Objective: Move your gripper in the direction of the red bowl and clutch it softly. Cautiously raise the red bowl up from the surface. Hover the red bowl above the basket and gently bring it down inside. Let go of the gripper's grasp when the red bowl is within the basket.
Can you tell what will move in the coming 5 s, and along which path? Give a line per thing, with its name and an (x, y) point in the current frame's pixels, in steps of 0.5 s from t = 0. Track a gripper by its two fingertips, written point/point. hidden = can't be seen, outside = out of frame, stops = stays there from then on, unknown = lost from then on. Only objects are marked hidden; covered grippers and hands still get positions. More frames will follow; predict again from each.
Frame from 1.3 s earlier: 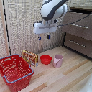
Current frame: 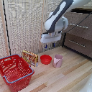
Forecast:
red bowl: (46, 60) (46, 60) (46, 60) (46, 59) (45, 59) (45, 54) (45, 49) (45, 43) (40, 35) (32, 36) (22, 44)
gripper: (54, 46)/(47, 47) (53, 52)/(47, 54) (54, 57)/(47, 58) (53, 58)/(47, 60) (51, 59)/(49, 59) (49, 56)/(49, 56) (49, 50)/(49, 50) (49, 42)/(49, 42) (45, 34)/(45, 35) (38, 35)/(38, 35) (29, 42)/(29, 42)

